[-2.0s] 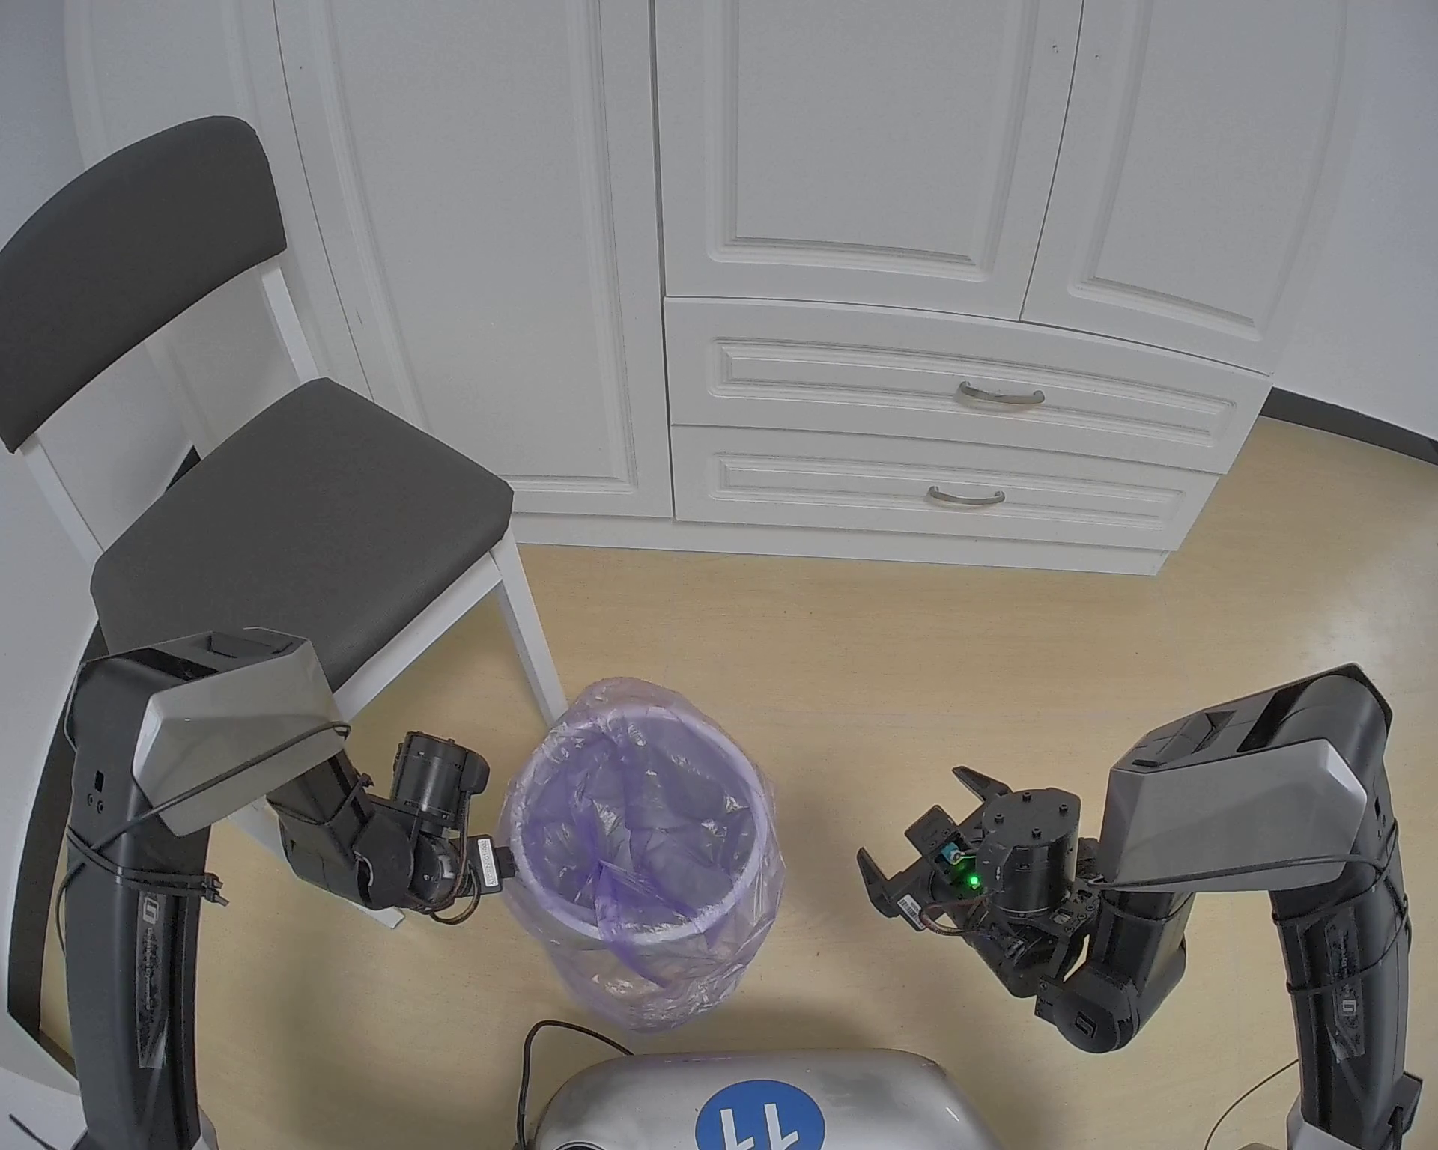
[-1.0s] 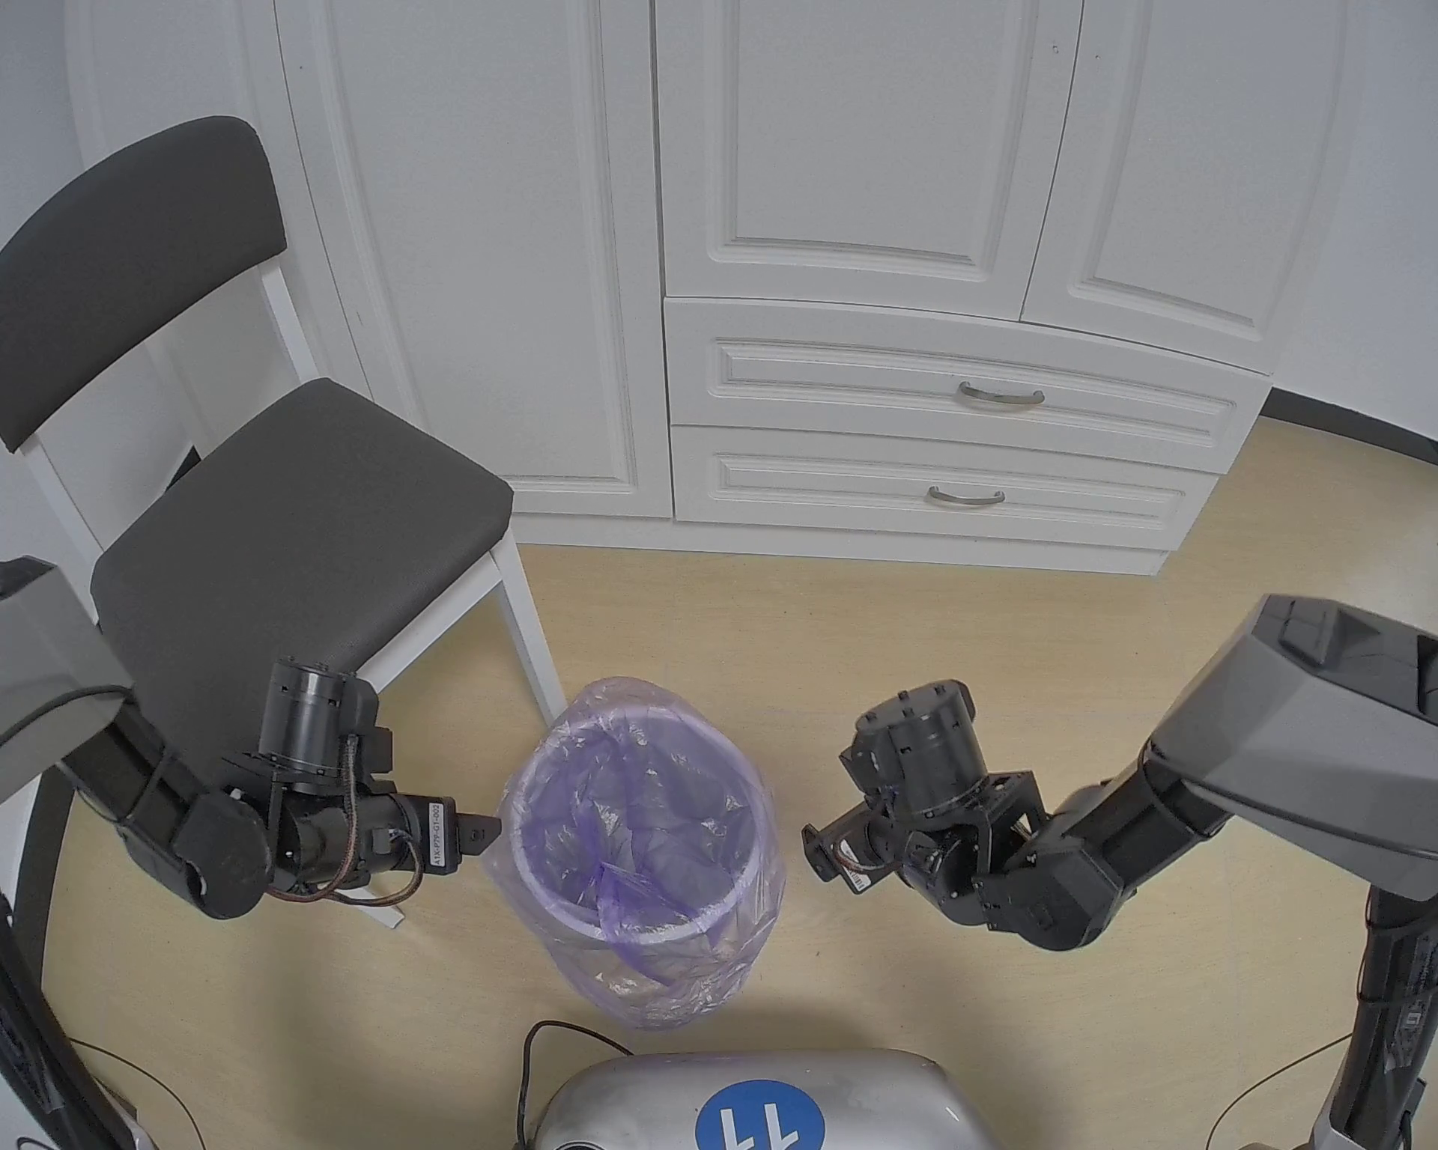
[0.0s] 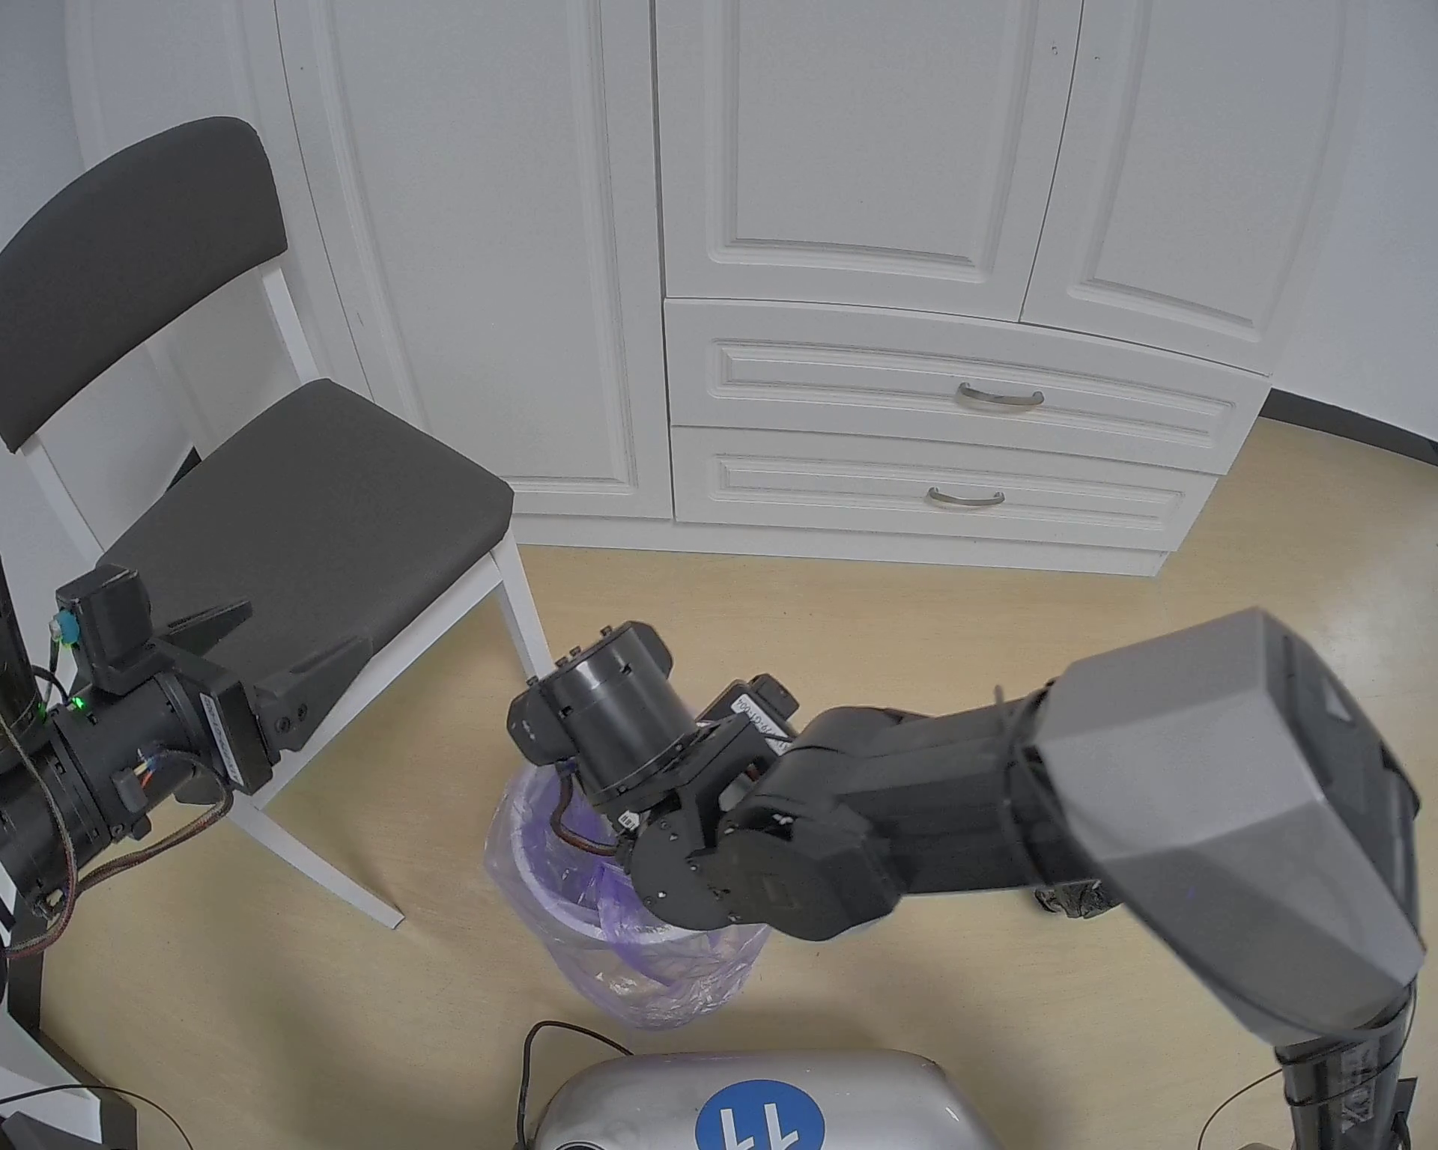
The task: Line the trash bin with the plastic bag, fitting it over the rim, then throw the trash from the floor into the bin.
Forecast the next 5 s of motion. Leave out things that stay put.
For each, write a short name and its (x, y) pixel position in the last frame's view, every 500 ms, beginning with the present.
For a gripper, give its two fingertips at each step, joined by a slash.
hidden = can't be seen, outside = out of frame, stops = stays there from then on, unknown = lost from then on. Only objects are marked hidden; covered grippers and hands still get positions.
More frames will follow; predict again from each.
robot's right gripper: (657, 787)/(756, 689) (628, 846)/(708, 761) (626, 862)/(702, 791) (637, 847)/(714, 788) (650, 874)/(723, 803) (663, 920)/(733, 838) (645, 908)/(718, 823) (651, 922)/(722, 837) (646, 925)/(717, 841) (633, 953)/(701, 867) (659, 922)/(744, 837)

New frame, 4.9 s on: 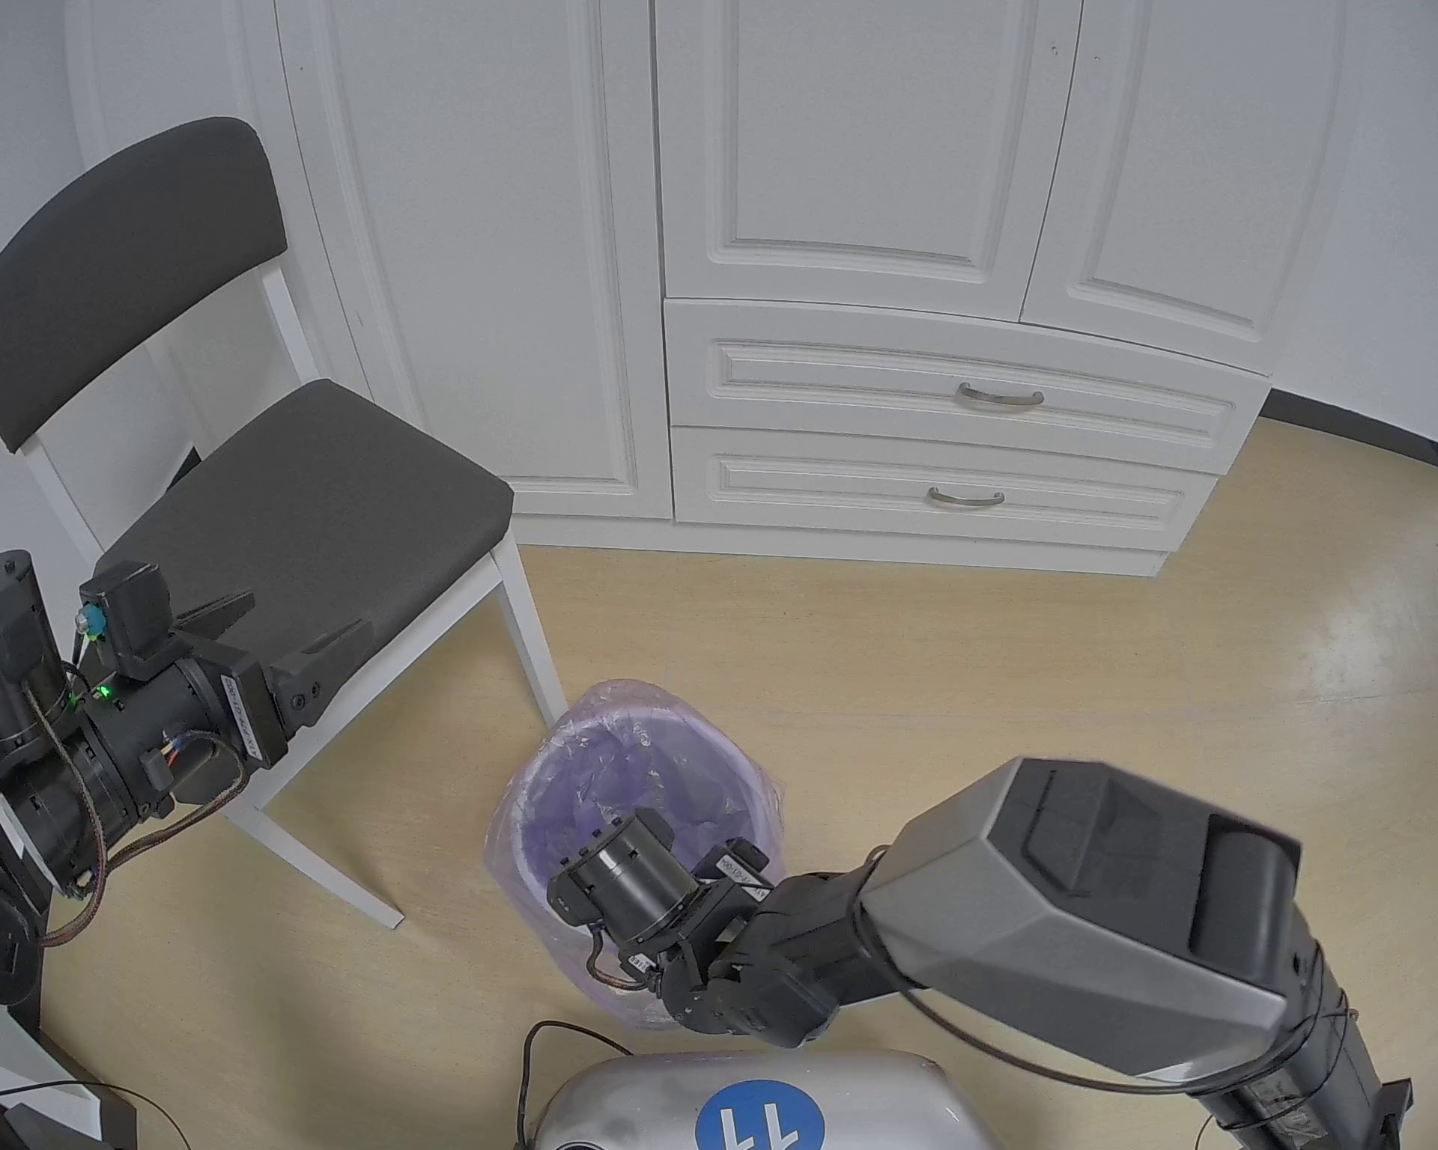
purple plastic bag: (638, 849) (638, 849) (638, 849) (638, 849) (638, 849) (638, 849) (638, 843) (639, 815) (640, 786) stops
white trash bin: (640, 845) (640, 845) (640, 845) (640, 845) (640, 845) (640, 845) (641, 838) (643, 808) (645, 777) stops
crumpled black and white wrapper: hidden hidden (1074, 876) (1074, 876) (1074, 876) (1074, 876) (1073, 871) (1069, 845) (1065, 820) stops
robot's left gripper: (250, 599)/(364, 621) (249, 603)/(363, 627) (228, 606)/(341, 629) (208, 629)/(325, 678) (192, 626)/(310, 680) (187, 621)/(305, 675) (184, 635)/(305, 707) (176, 629)/(297, 708) (182, 636)/(303, 718) stops
robot's right gripper: (649, 933)/(728, 849) (781, 850)/(892, 766) (1035, 715)/(1156, 680) (1135, 692)/(1226, 711) (1083, 789)/(1156, 817) (1058, 769)/(1127, 795) (1057, 781)/(1125, 806) (1060, 787)/(1128, 811) (1067, 789)/(1137, 810) (1069, 782)/(1142, 792) (1079, 708)/(1152, 700)

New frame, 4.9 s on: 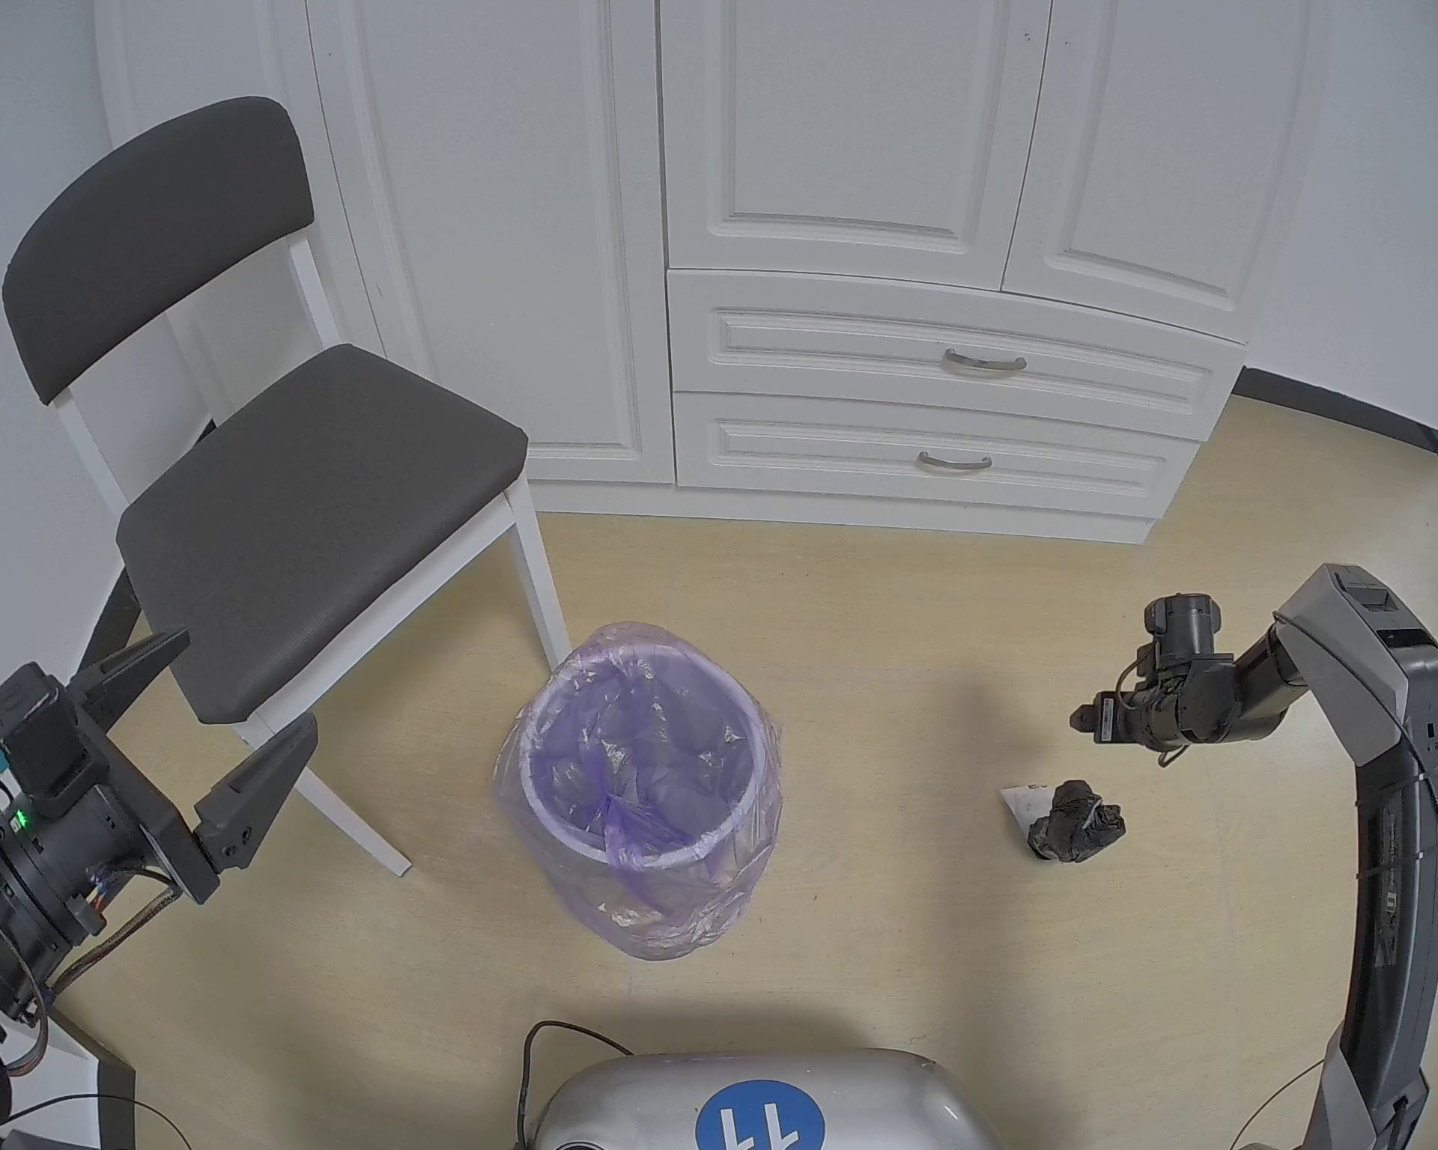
crumpled black and white wrapper: (1065, 820) (1065, 820) (1065, 820) (1065, 820) (1065, 820) (1063, 822) (1067, 795) (1101, 703) (1198, 534) (1260, 401) (1182, 458)
robot's left gripper: (183, 637)/(305, 720) (208, 654)/(332, 747) (220, 672)/(347, 777) (235, 690)/(362, 804) (243, 697)/(371, 812) (253, 706)/(381, 825) (263, 712)/(391, 836) (248, 702)/(379, 838) (195, 662)/(329, 807) (101, 586)/(229, 715) (53, 544)/(170, 665)
robot's right gripper: (1079, 725)/(1153, 726) (1082, 711)/(1144, 690) (1078, 735)/(1138, 740) (1053, 794)/(1119, 794) (1049, 833)/(1116, 826) (1050, 841)/(1117, 831) (1088, 807)/(1092, 807) (1119, 743)/(1124, 742) (1246, 576)/(1251, 575) (1313, 441)/(1319, 441) (1283, 482)/(1287, 475)

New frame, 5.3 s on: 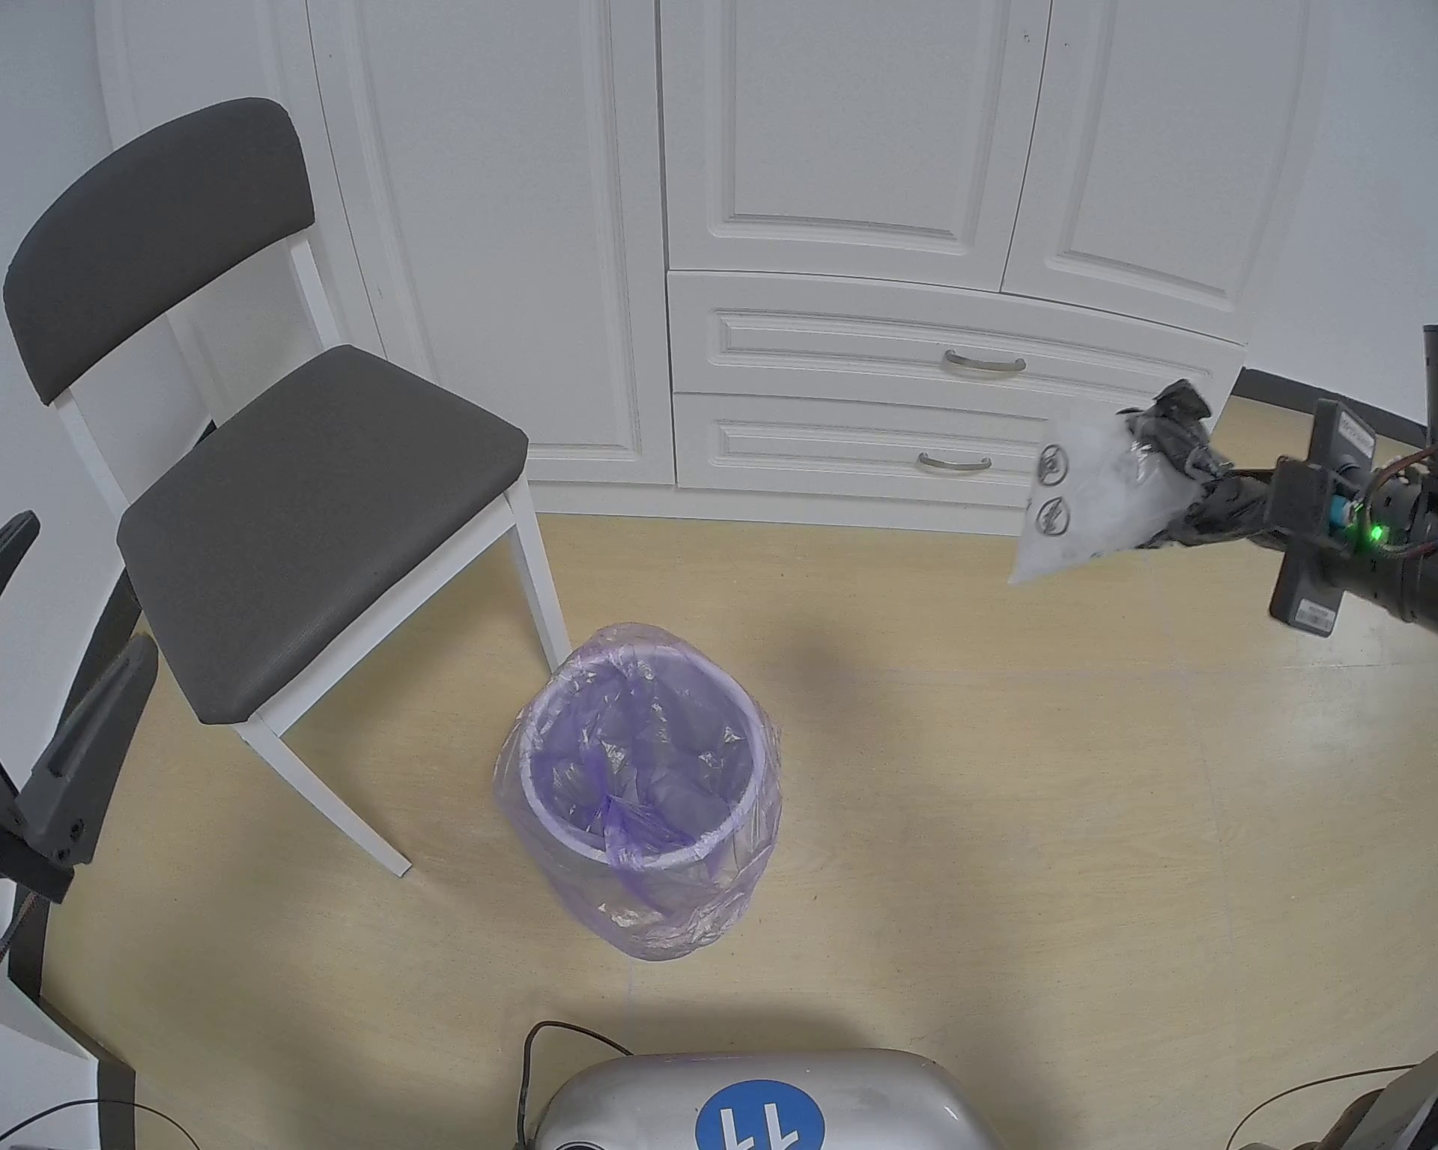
purple plastic bag: (640, 786) (640, 786) (640, 786) (653, 787) (666, 788) (683, 789) (715, 795) (728, 797) stops
white trash bin: (645, 777) (645, 777) (645, 777) (658, 778) (672, 779) (689, 780) (720, 786) stops
crumpled black and white wrapper: (1121, 483) (870, 606) (715, 707) (688, 730) (662, 752) (648, 770) (684, 769) (730, 757) (732, 775) (730, 800) (738, 805)
robot's left gripper: (31, 523)/(140, 639) (11, 511)/(114, 599) (61, 533)/(166, 563) (52, 528)/(151, 555) (69, 534)/(166, 570) (70, 540)/(166, 576) (74, 542)/(170, 583) (74, 542)/(170, 582) (74, 538)/(171, 578) (80, 531)/(177, 568) (84, 533)/(180, 570)
robot's right gripper: (1226, 495)/(1229, 485) (969, 600)/(970, 590) (794, 691)/(794, 682) (701, 738)/(700, 731) (702, 765)/(701, 757) (707, 757)/(706, 750) (737, 762)/(735, 755) (798, 742)/(797, 735) (792, 764)/(791, 758) (781, 793)/(780, 787) (803, 813)/(801, 806)

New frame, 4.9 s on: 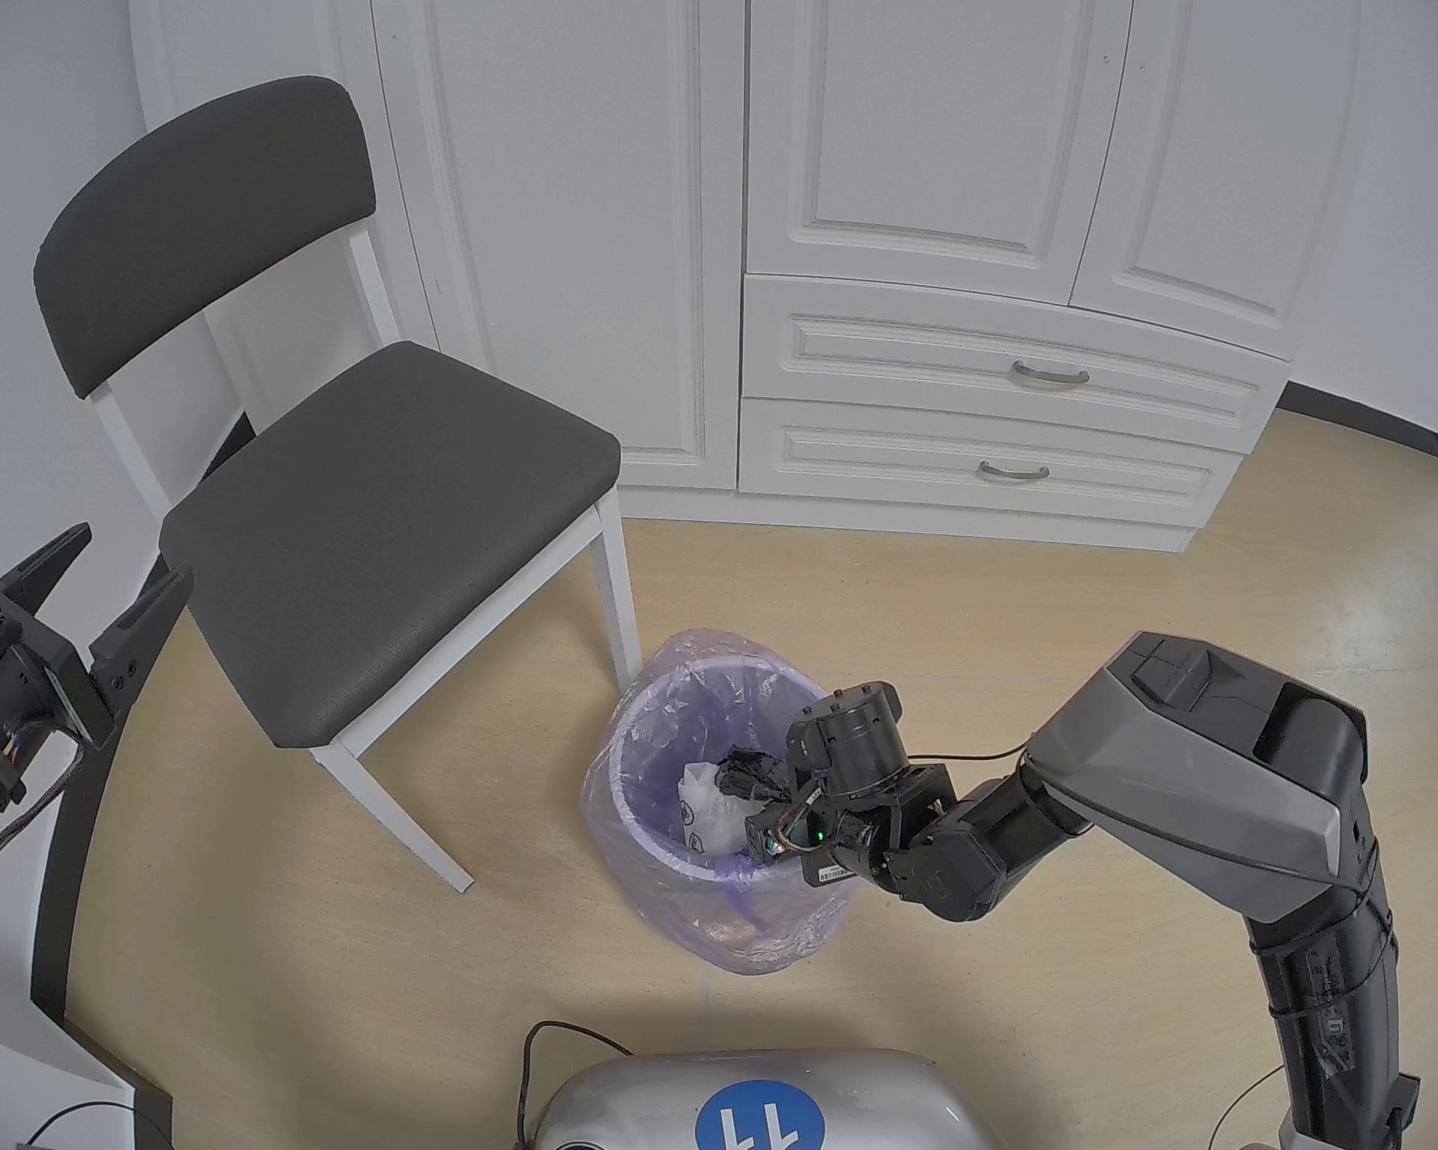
crumpled black and white wrapper: (737, 804) (741, 809) (731, 800) (721, 791) (714, 784) (728, 786) (746, 784) (735, 784) (723, 784) (723, 790) (739, 786)
robot's right gripper: (794, 798)/(793, 791) (801, 807)/(800, 801) (762, 753)/(761, 747) (792, 805)/(790, 799) (762, 773)/(761, 766) (788, 777)/(787, 770) (793, 764)/(792, 758) (760, 762)/(758, 756) (758, 768)/(756, 762) (754, 788)/(735, 692) (727, 734)/(714, 635)

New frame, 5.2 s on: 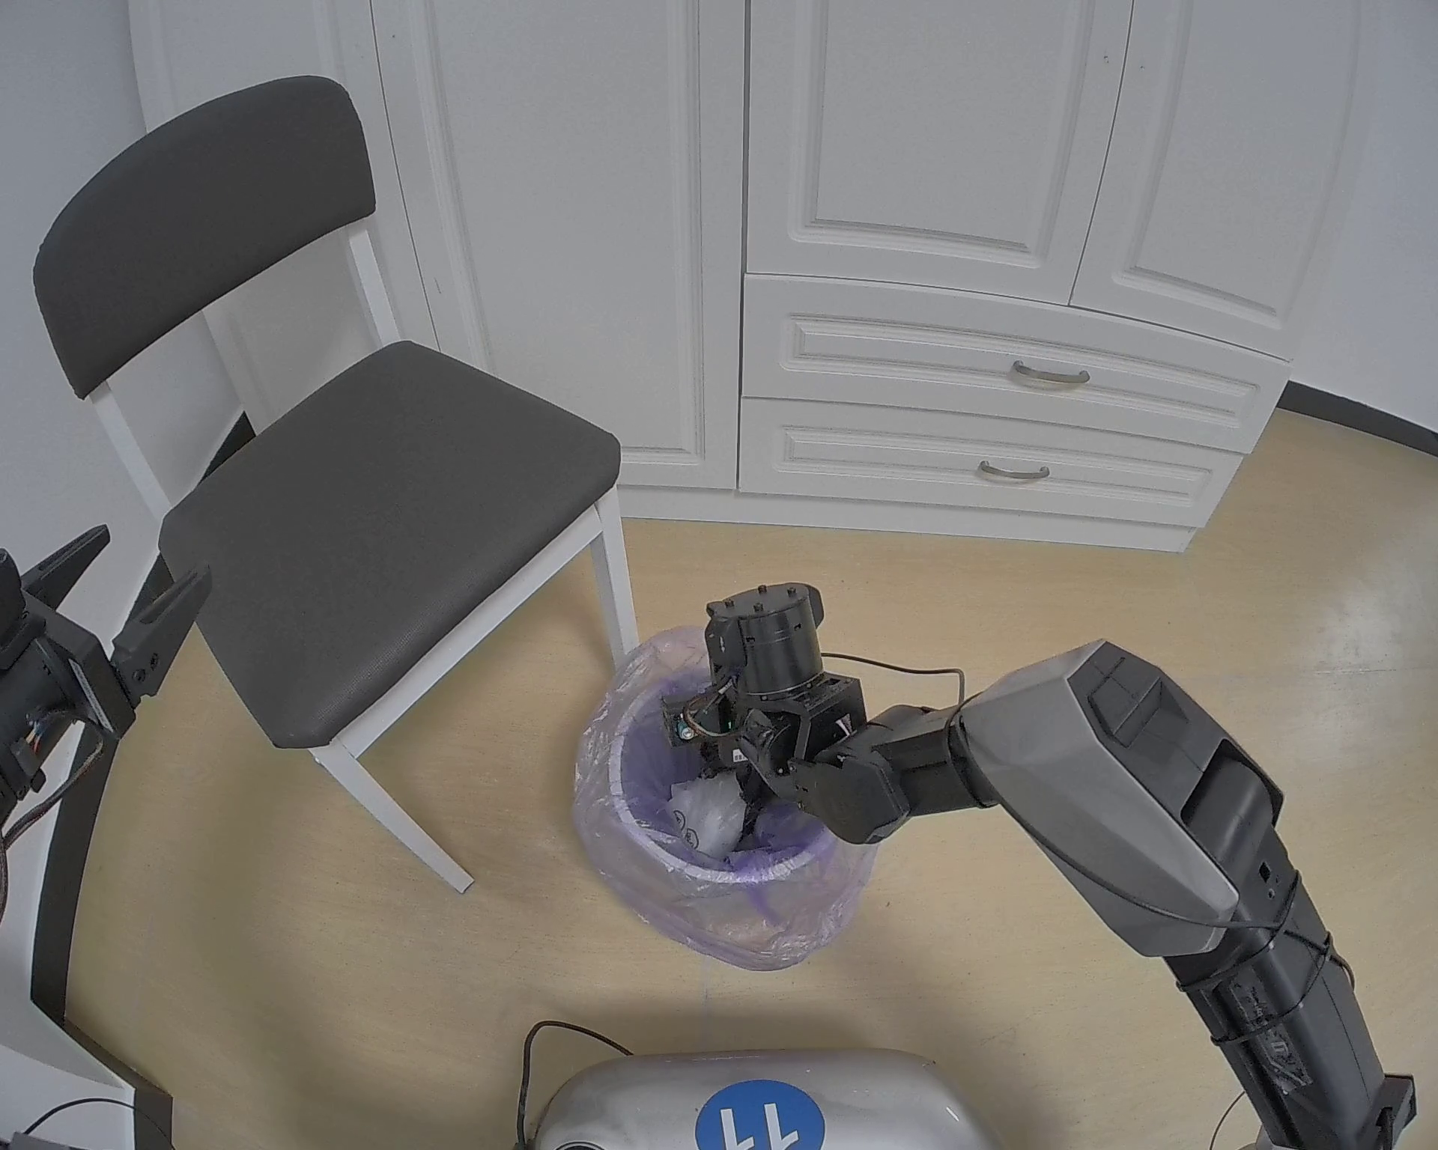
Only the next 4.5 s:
robot's left gripper: (103, 536)/(199, 571) (134, 566)/(234, 612) (242, 658)/(347, 737) (322, 759)/(423, 830) (333, 748)/(434, 802) (161, 598)/(256, 627) (34, 694)/(113, 737) outside/(58, 943) (42, 946)/(149, 1001) (64, 965)/(169, 1020)
robot's right gripper: (726, 714)/(715, 611) (757, 689)/(774, 576) (930, 637)/(1014, 520) (1111, 600)/(1226, 565) (1129, 639)/(1227, 662) (1276, 646)/(1360, 665) outside outside (1382, 935)/outside (1356, 961)/(1427, 914)

